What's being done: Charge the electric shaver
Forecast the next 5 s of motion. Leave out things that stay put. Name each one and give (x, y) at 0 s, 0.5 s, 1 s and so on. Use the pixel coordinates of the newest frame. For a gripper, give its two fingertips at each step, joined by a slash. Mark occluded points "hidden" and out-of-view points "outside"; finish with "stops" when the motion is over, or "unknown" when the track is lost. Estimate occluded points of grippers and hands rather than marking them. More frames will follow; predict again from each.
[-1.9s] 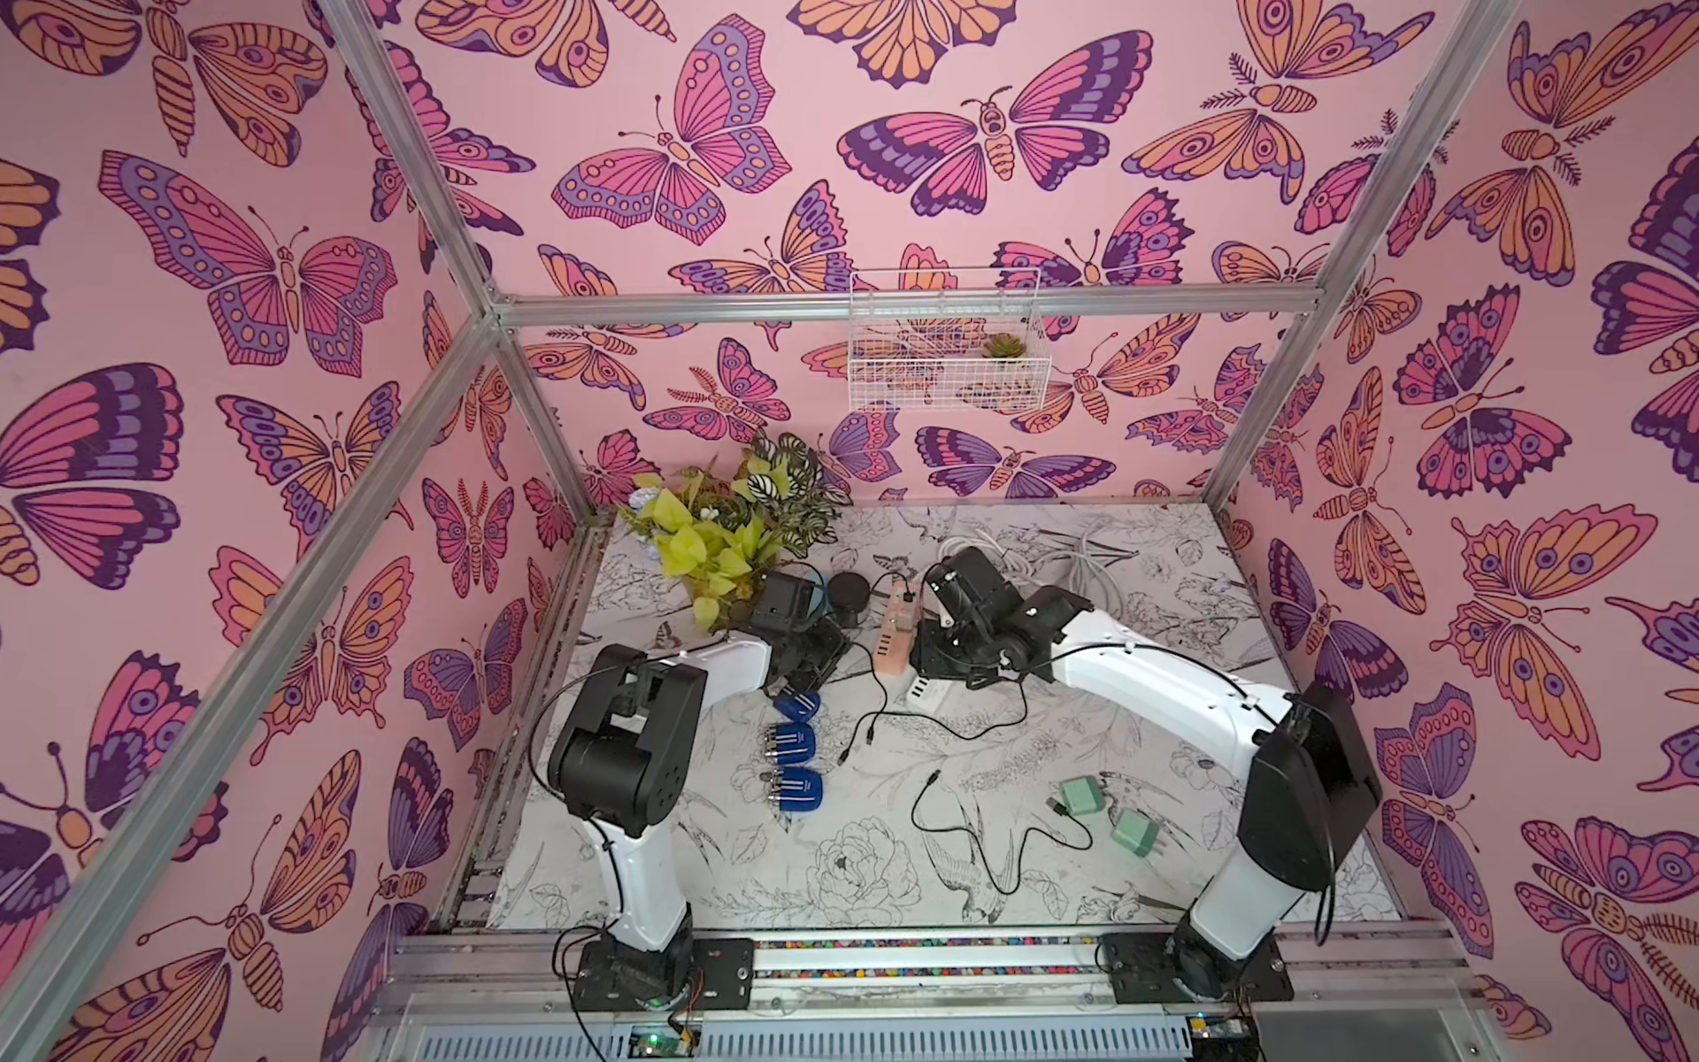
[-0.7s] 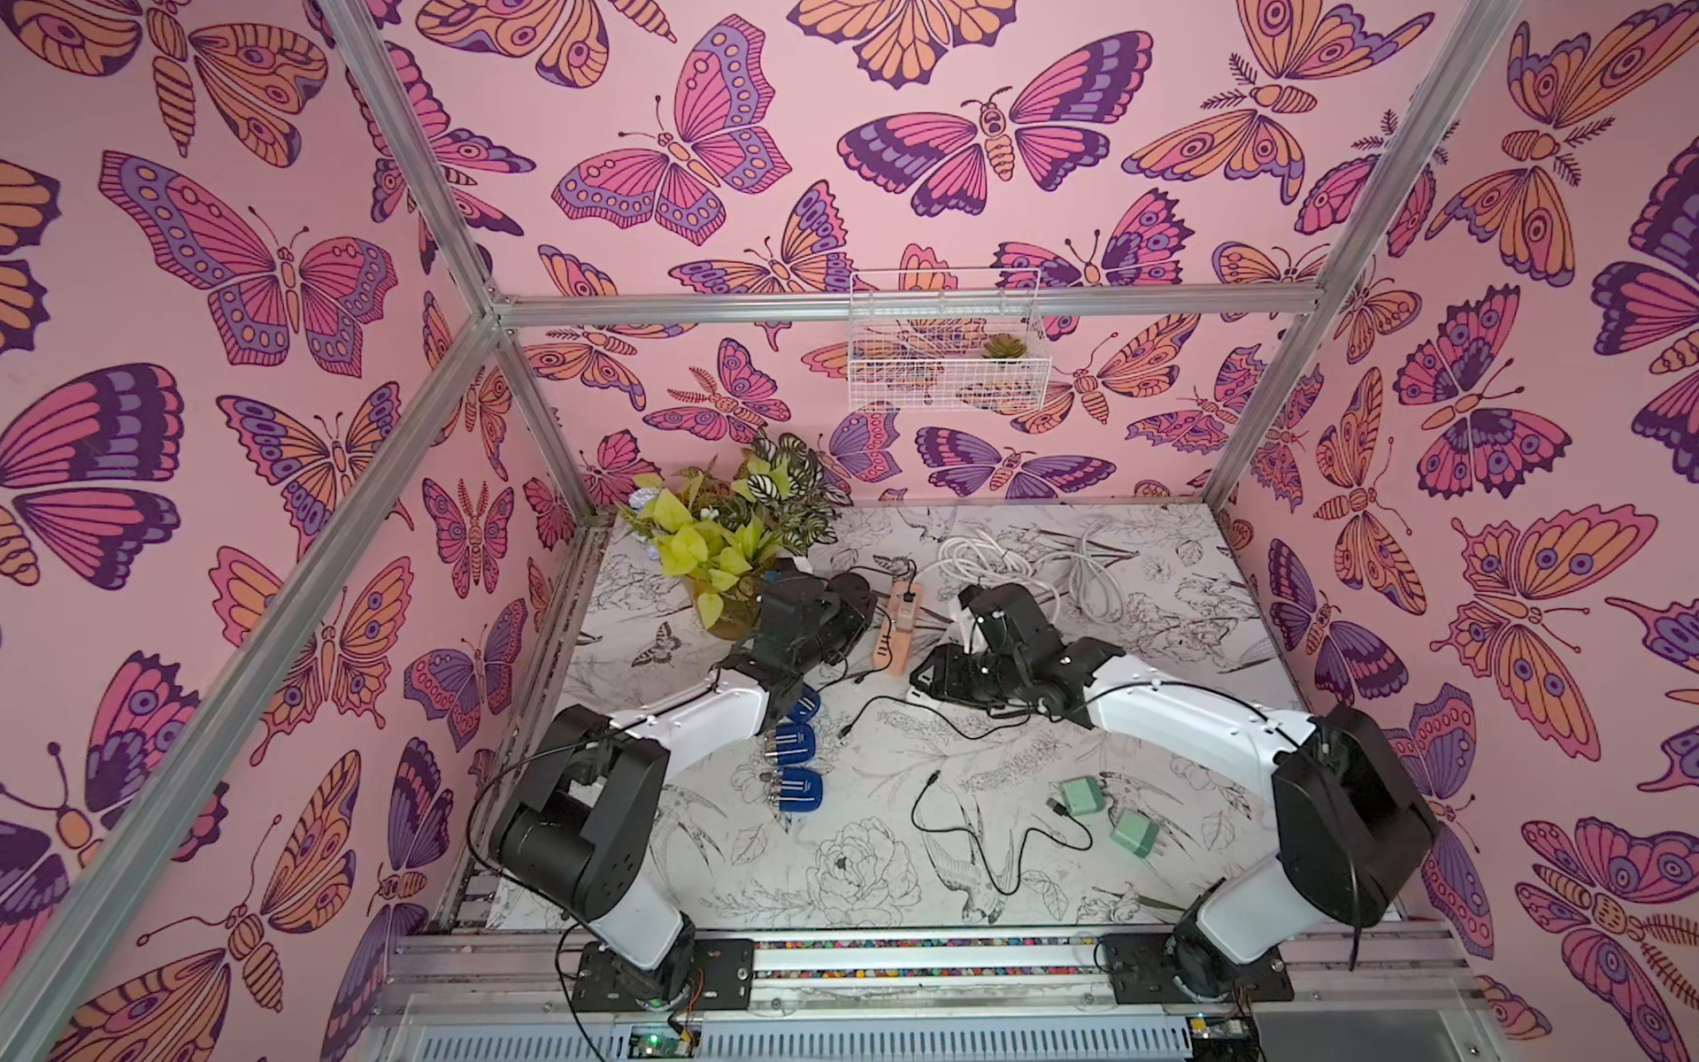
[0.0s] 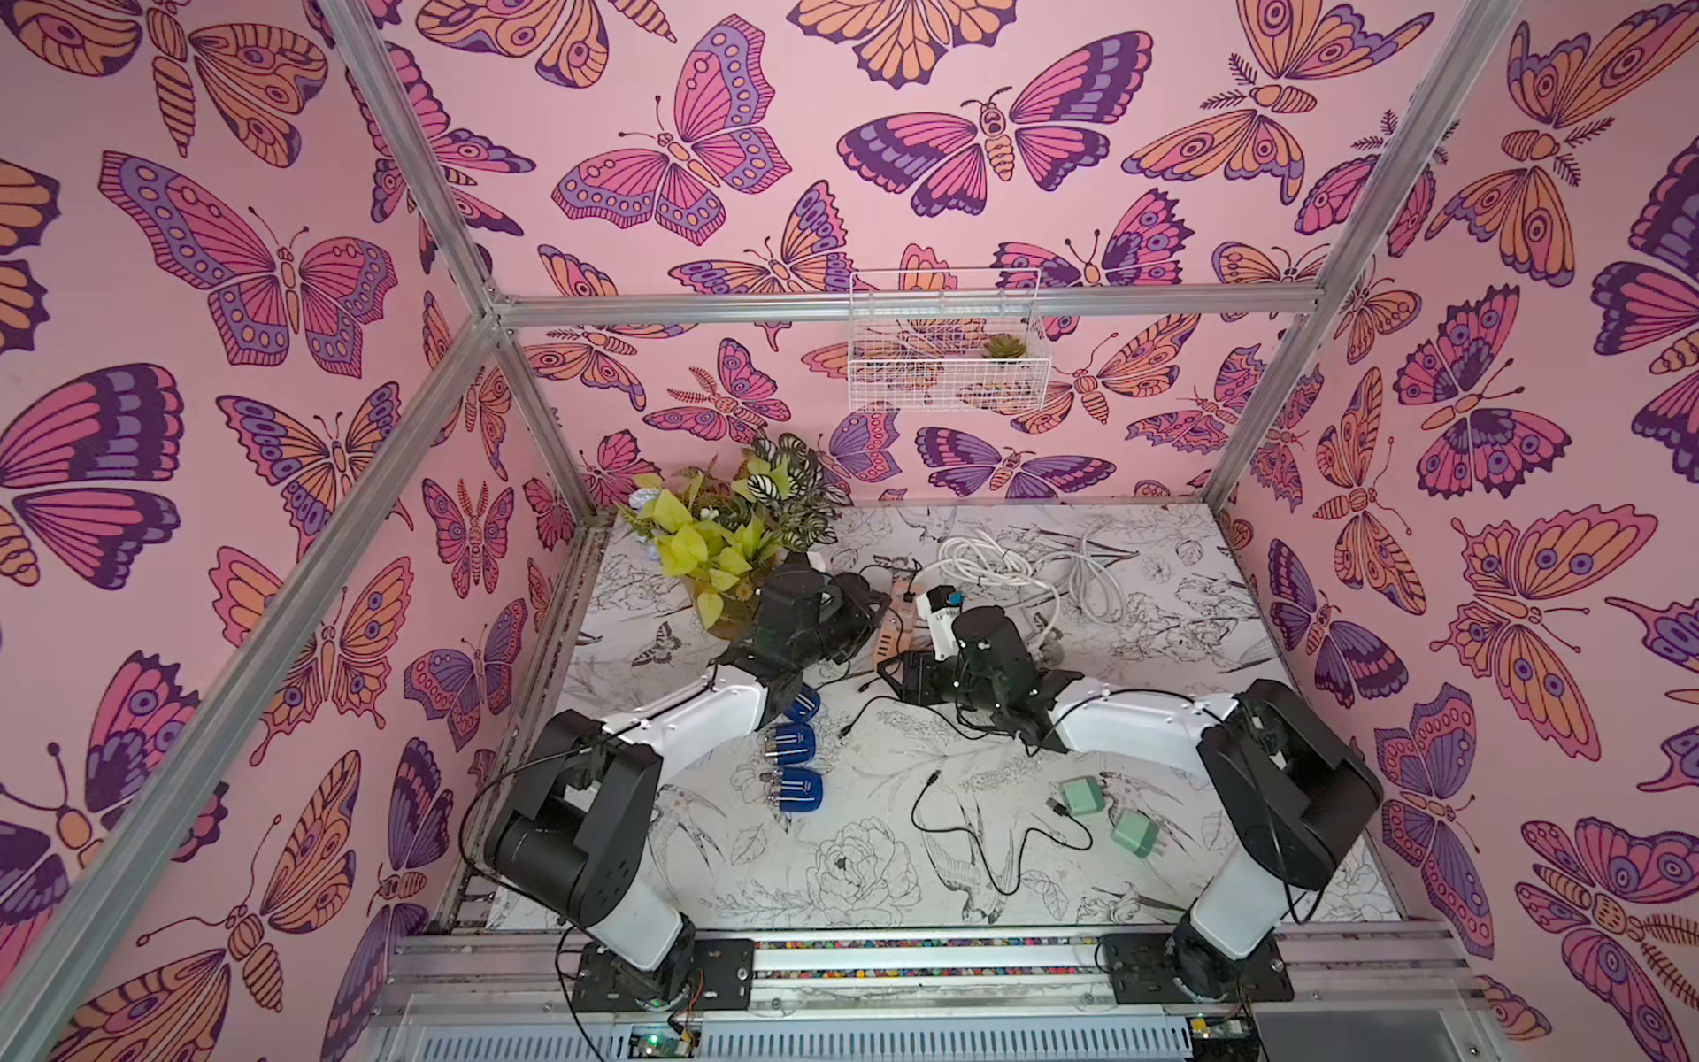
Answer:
black charging cord: (895, 648) (895, 648) (905, 589) stops
robot's left gripper: (889, 599)/(889, 598) (887, 604)/(893, 595) (845, 623)/(858, 586) (837, 643)/(842, 610) (848, 621)/(849, 610) (846, 614)/(847, 611) (855, 595)/(855, 592) (864, 589)/(864, 586) (869, 595)/(869, 592) stops
robot's right gripper: (878, 667)/(903, 665) (881, 642)/(882, 642) (910, 580)/(910, 580) (912, 588)/(913, 589) (913, 590)/(914, 591) (917, 595)/(918, 596) (898, 588)/(903, 618) (877, 601)/(877, 621) (873, 596)/(873, 612) stops

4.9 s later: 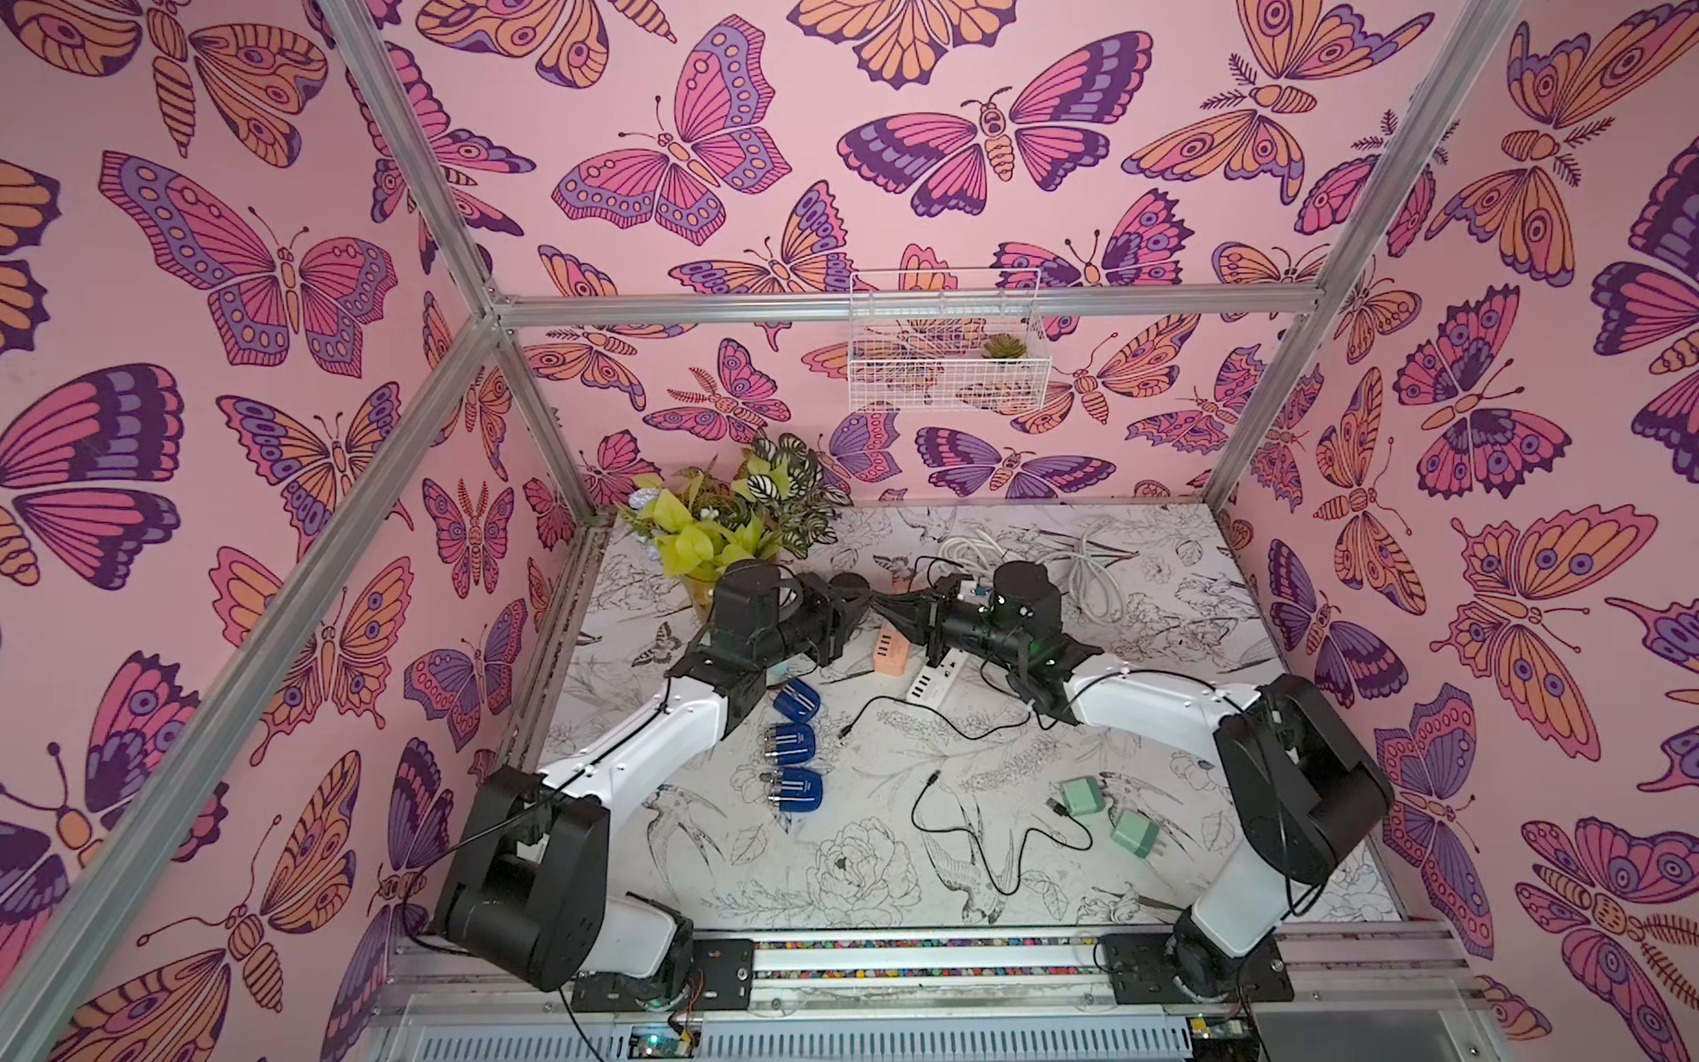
black charging cord: (905, 595) (898, 628) (895, 645) stops
robot's left gripper: (872, 598)/(873, 594) (829, 643)/(840, 608) (791, 706)/(813, 667) (778, 718)/(807, 678) (780, 720)/(803, 690) (781, 717)/(802, 686) (791, 702)/(802, 661) stops
robot's right gripper: (873, 601)/(873, 604) (887, 607)/(887, 610) (896, 625)/(896, 628) (897, 626)/(898, 629) (898, 628)/(899, 631) (899, 637)/(900, 640) (877, 652)/(878, 653) (852, 672)/(854, 673) (846, 682)/(847, 683) stops

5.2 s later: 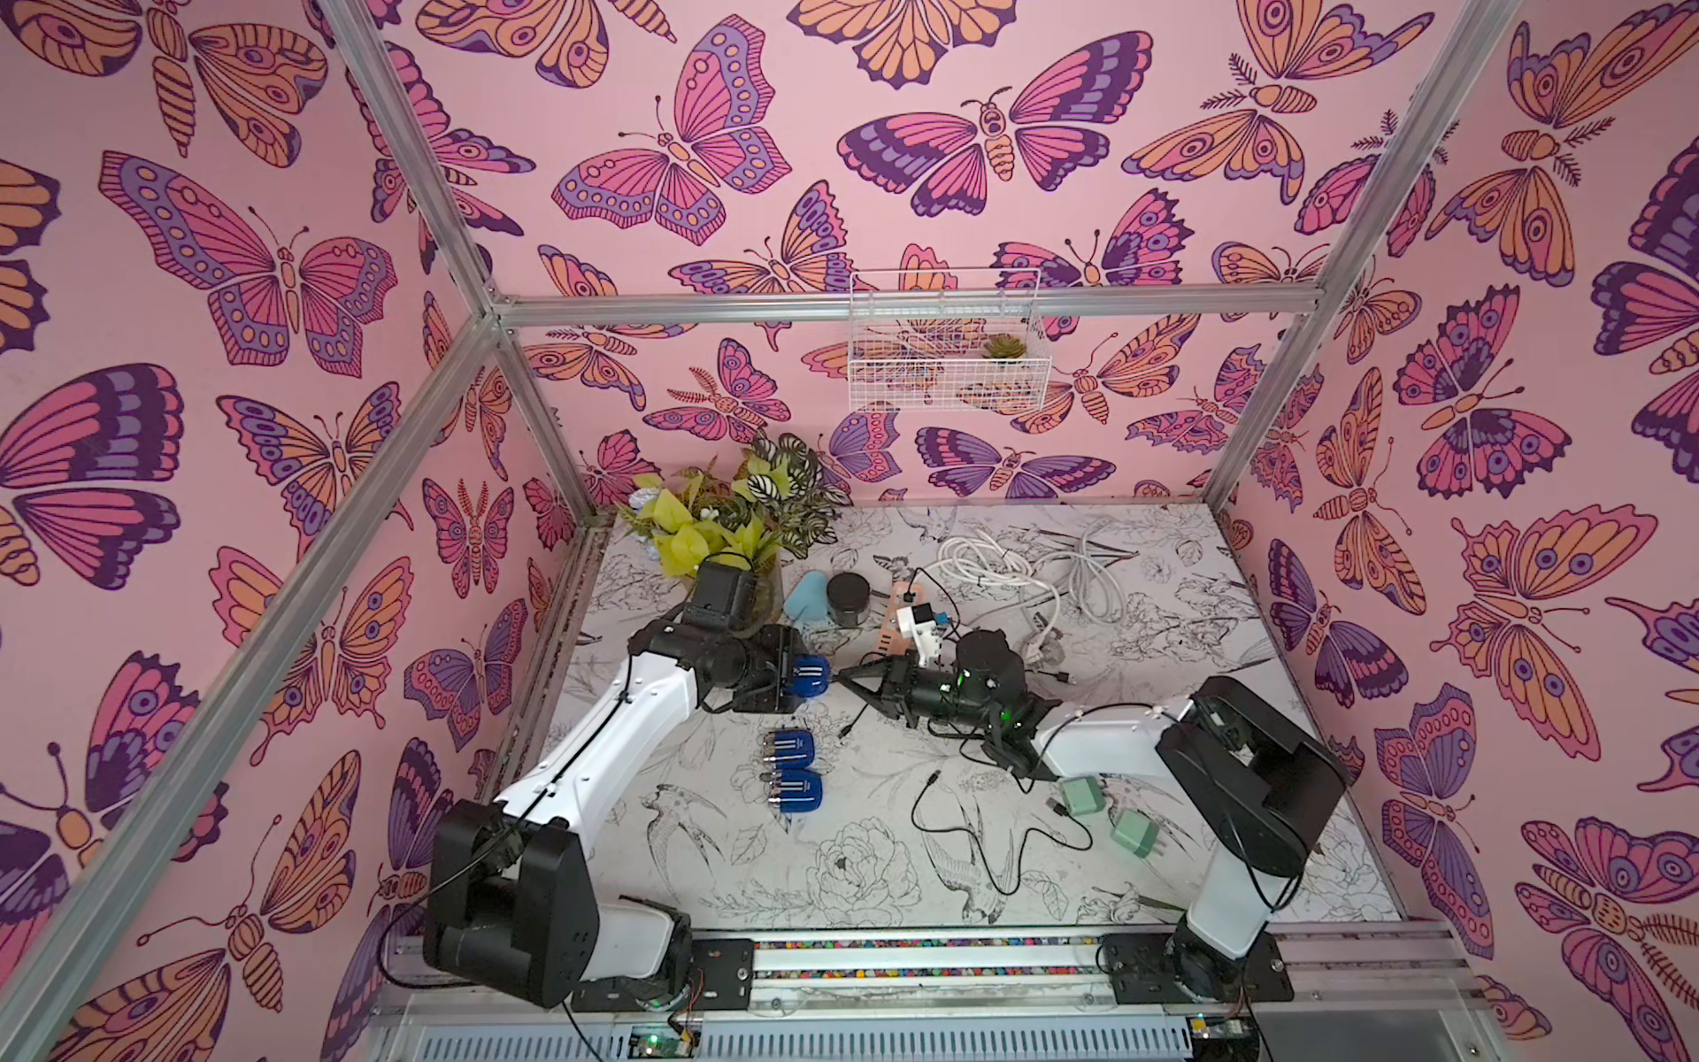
blue electric shaver: (804, 677) (806, 678) (807, 680) (808, 682) (809, 686) (788, 689) (753, 690) (740, 699) (733, 701) hidden hidden
black charging cord: (895, 645) (895, 645) (895, 645) (895, 645) (895, 645) (888, 647) (873, 651) (864, 652) stops
robot's left gripper: (804, 698)/(806, 656) (805, 701)/(808, 659) (807, 702)/(809, 660) (807, 702)/(808, 661) (801, 703)/(801, 661) (793, 710)/(790, 670) (753, 720)/(751, 682) (732, 718)/(729, 682) (727, 725)/(722, 685) (727, 733)/(727, 676) (748, 742)/(754, 693)
robot's right gripper: (839, 677)/(840, 679) (838, 677)/(839, 678) (839, 677)/(841, 678) (836, 677)/(837, 679) (828, 676)/(829, 678) (850, 669)/(870, 690) (966, 660)/(991, 682) (1010, 682)/(1037, 706) (1056, 701)/(1087, 729) (1094, 705)/(1123, 735) (1081, 680)/(1092, 712)

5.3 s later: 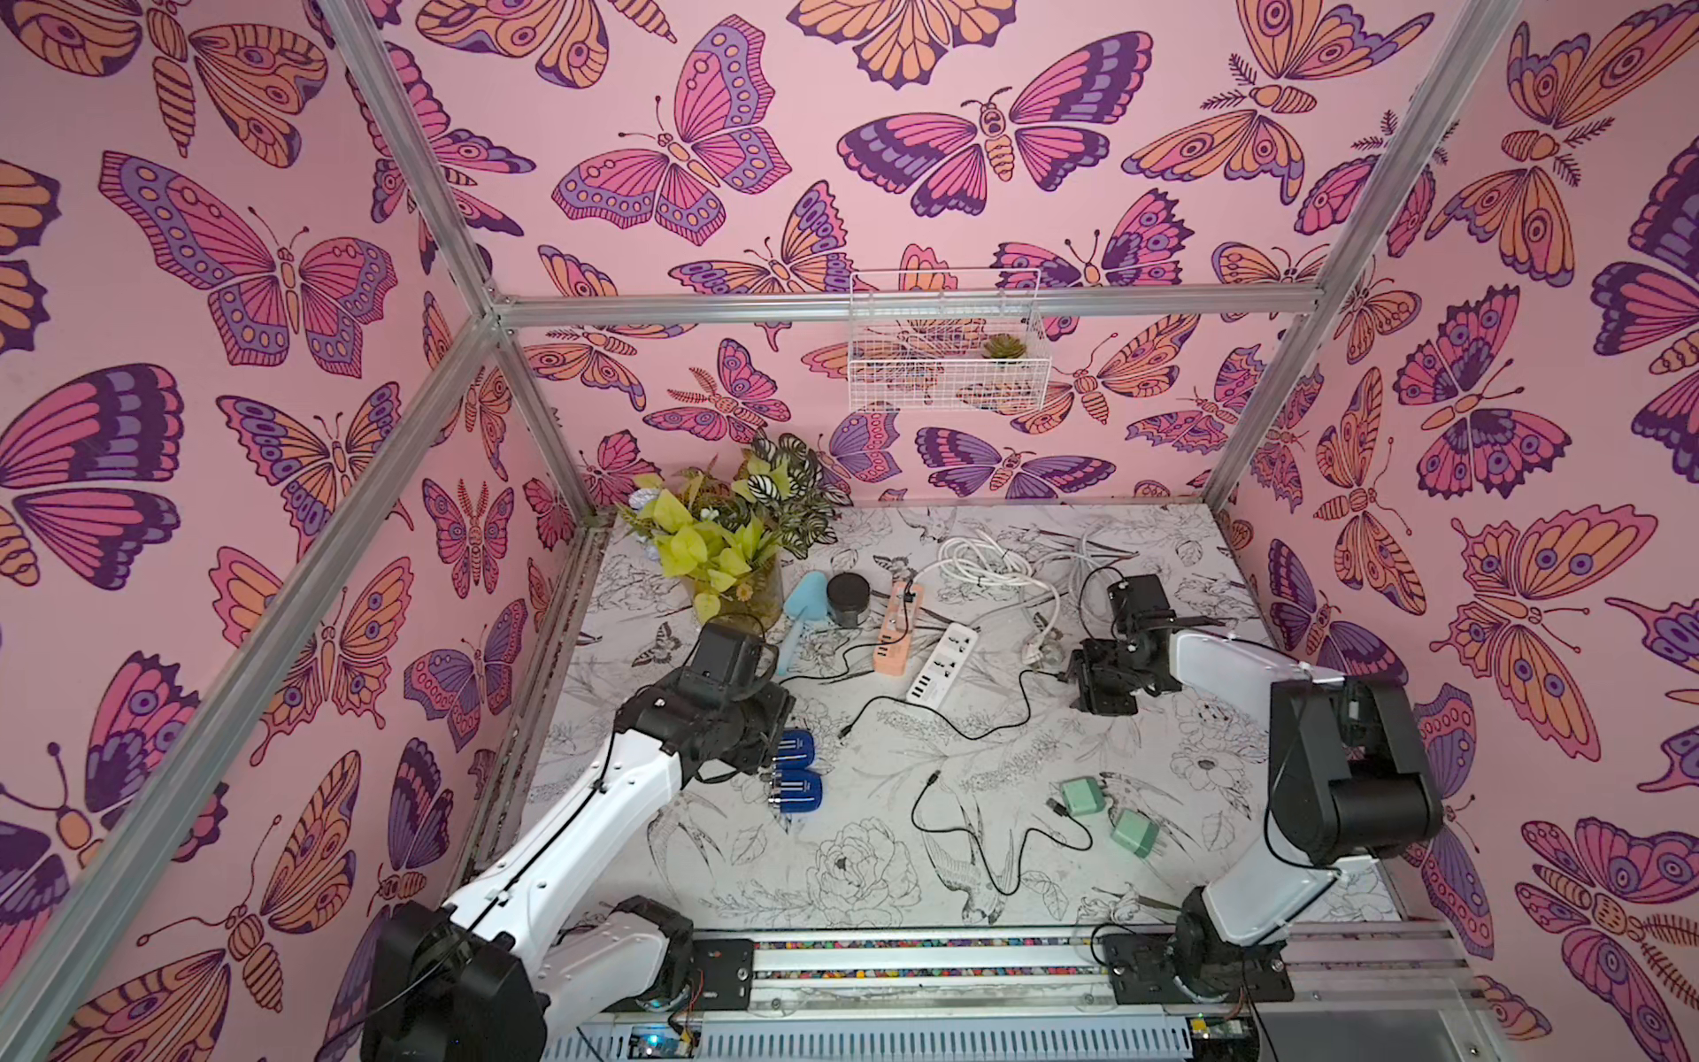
robot's left gripper: (776, 736)/(788, 705) (784, 726)/(797, 704) (785, 719)/(798, 700) (788, 718)/(799, 702) (878, 671)/(891, 654) (983, 676)/(1010, 687) (1004, 684)/(1023, 702) (1023, 690)/(1027, 695) (1005, 665)/(1007, 666) (973, 638)/(973, 637) (976, 616)/(976, 615)
robot's right gripper: (1070, 678)/(1073, 706) (1069, 663)/(1068, 689) (1066, 670)/(1065, 690) (1073, 699)/(1073, 702) (1048, 674)/(1048, 678) (1044, 687)/(1045, 691) (1040, 691)/(1041, 695) (1037, 689)/(1039, 693) (1024, 625)/(1033, 656) (1005, 628)/(1011, 650) (999, 607)/(1001, 626)

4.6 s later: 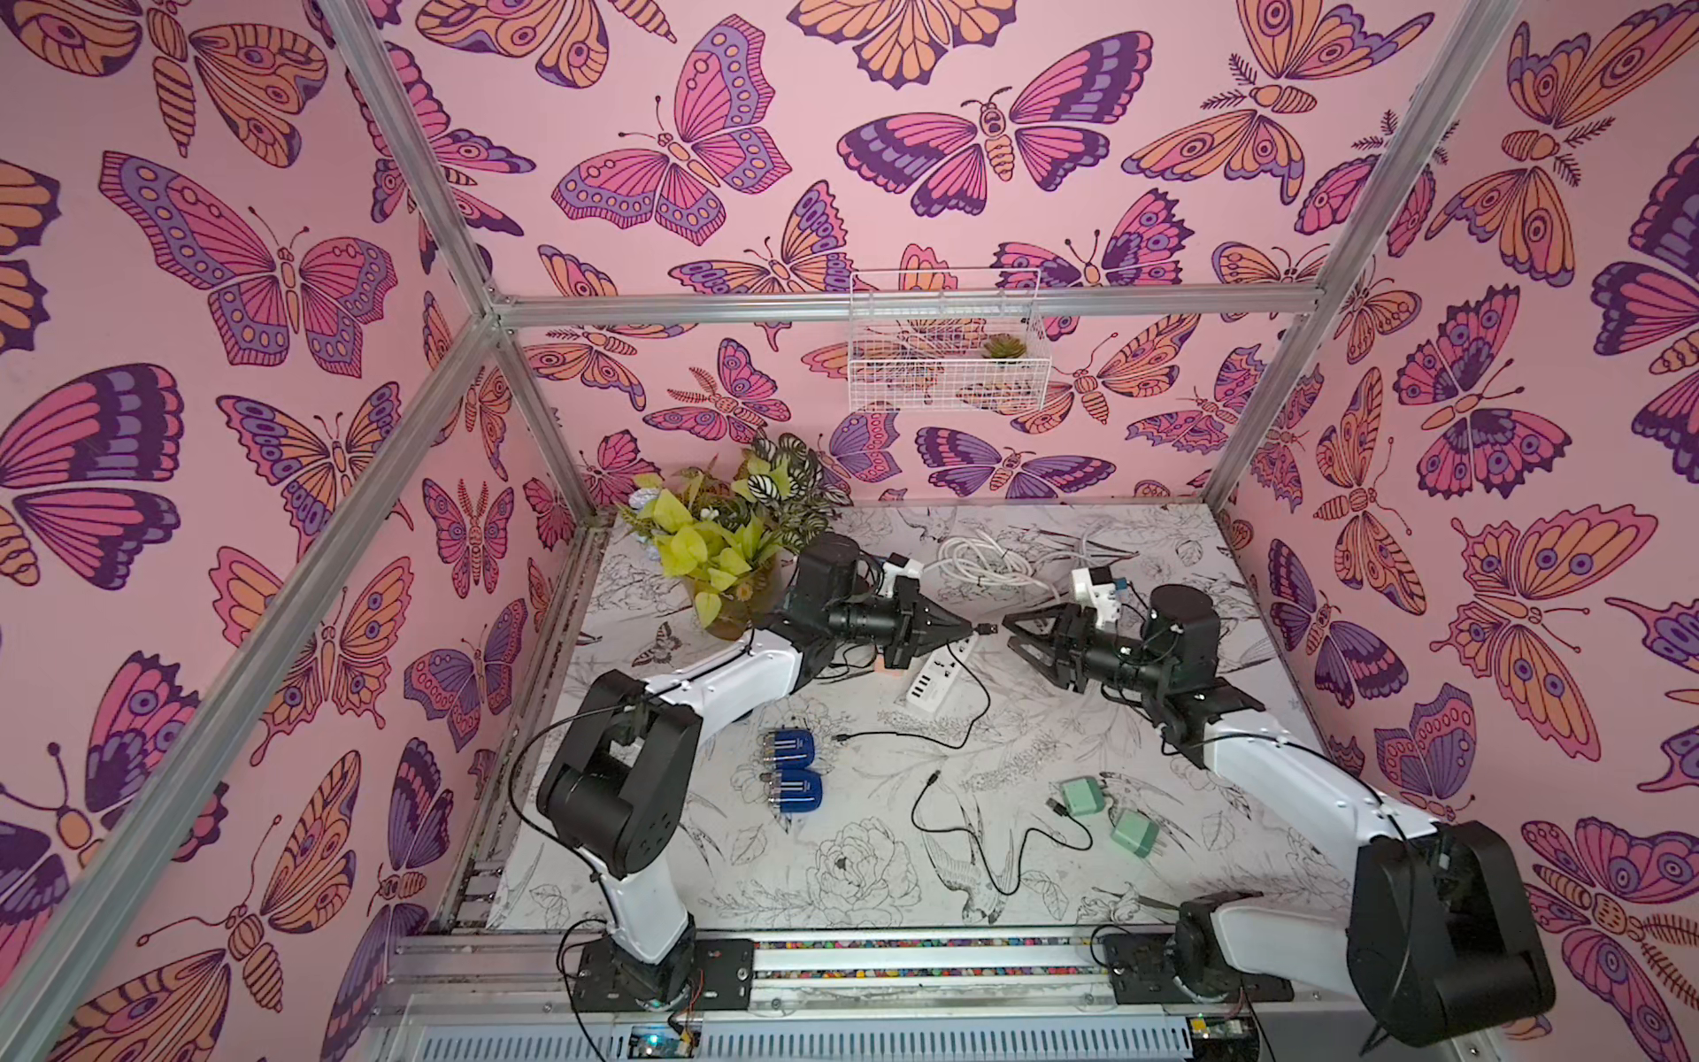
black USB cable: (940, 714) (942, 712) (942, 712) (942, 712) (945, 717) (936, 707) (929, 699) (922, 693) stops
robot's left gripper: (972, 631)/(973, 630) (976, 616)/(976, 615) (976, 618)/(976, 616) (976, 621)/(976, 619) (932, 615)/(940, 598) (979, 623)/(987, 601) (980, 603)/(984, 591) stops
robot's right gripper: (1005, 621)/(1009, 642) (998, 604)/(999, 621) (993, 596)/(993, 605) (994, 609)/(994, 610) (1001, 614)/(1001, 616) (986, 592)/(986, 595) (985, 583)/(985, 586) (984, 581)/(983, 583) (984, 582)/(984, 584) (982, 581)/(982, 584) (984, 582)/(982, 599)

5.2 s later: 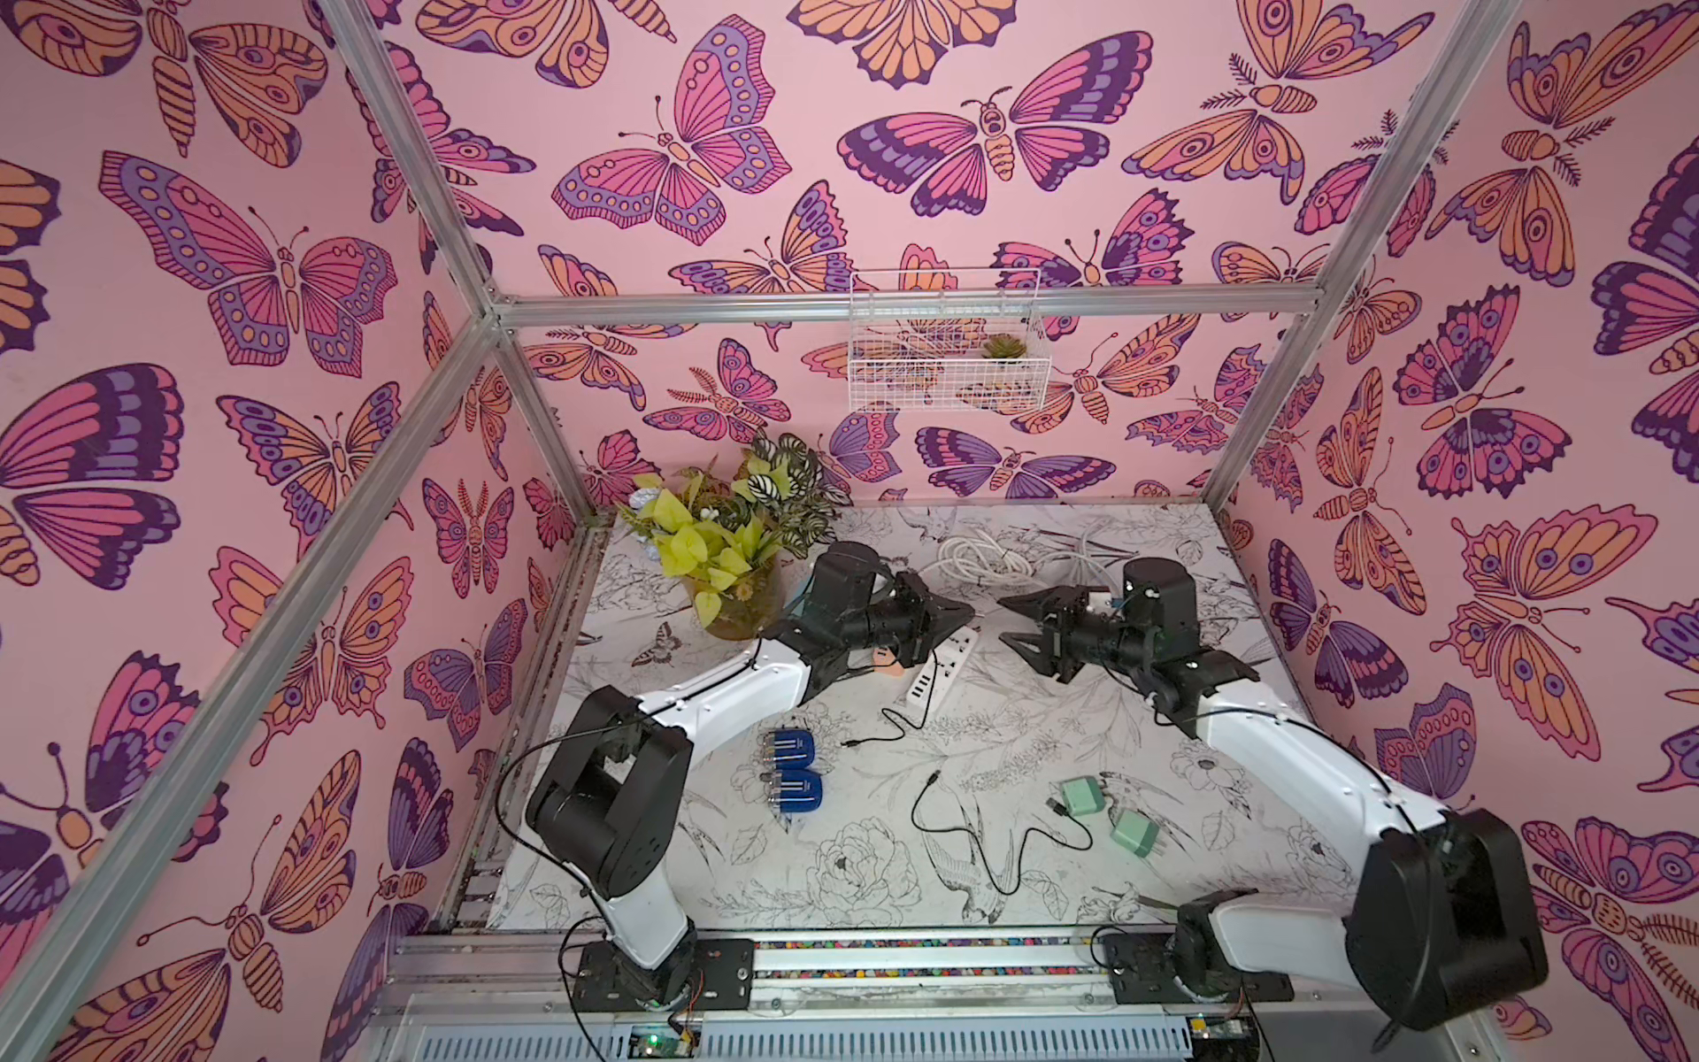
green power adapter: (1080, 794) (1080, 794) (1080, 794) (1080, 794) (1075, 753) (1055, 687) (1032, 621) (1014, 604) (1002, 603) stops
robot's left gripper: (972, 614)/(973, 611) (956, 641)/(957, 638) (953, 646)/(954, 642) (952, 645)/(953, 642) (951, 644)/(953, 641) (957, 630)/(958, 626) (970, 617)/(970, 614) stops
robot's right gripper: (1000, 602)/(1001, 634) (1062, 762)/(1086, 819) (1084, 766)/(1104, 822) (1076, 777)/(1091, 819) (1072, 768)/(1082, 797) (1036, 622)/(1035, 651) (1037, 591)/(1028, 619) (1018, 581)/(1009, 608) (1007, 584)/(999, 611) stops

